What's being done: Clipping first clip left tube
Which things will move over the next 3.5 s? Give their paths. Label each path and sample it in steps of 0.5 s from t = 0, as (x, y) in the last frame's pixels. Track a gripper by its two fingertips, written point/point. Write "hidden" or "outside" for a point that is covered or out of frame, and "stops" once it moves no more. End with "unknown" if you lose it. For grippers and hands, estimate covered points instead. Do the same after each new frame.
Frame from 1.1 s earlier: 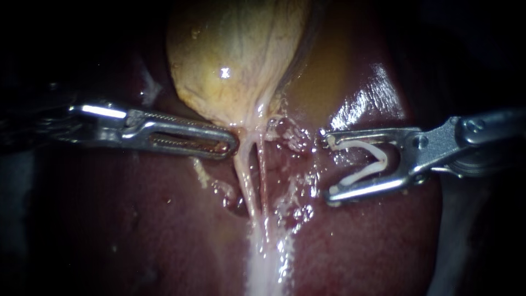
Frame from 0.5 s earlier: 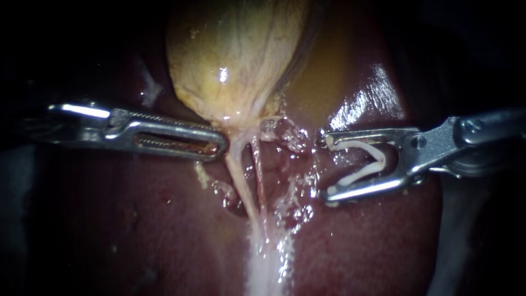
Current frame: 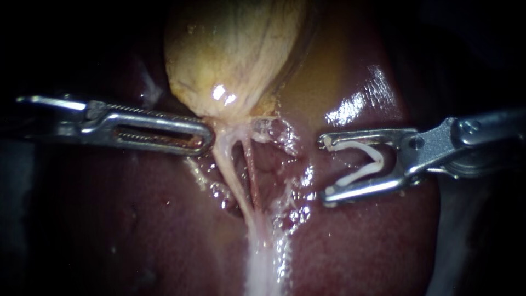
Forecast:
white plastic clip: (354, 165) (314, 176) (276, 191) (261, 208) (251, 225) (241, 235) (235, 229) (235, 220)
right gripper: (318, 140)/(321, 201) (281, 153)/(282, 212) (247, 168)/(244, 223) (232, 187)/(229, 239) (222, 207)/(220, 256) (211, 221)/(211, 266) (205, 222)/(205, 252) (205, 221)/(206, 234)

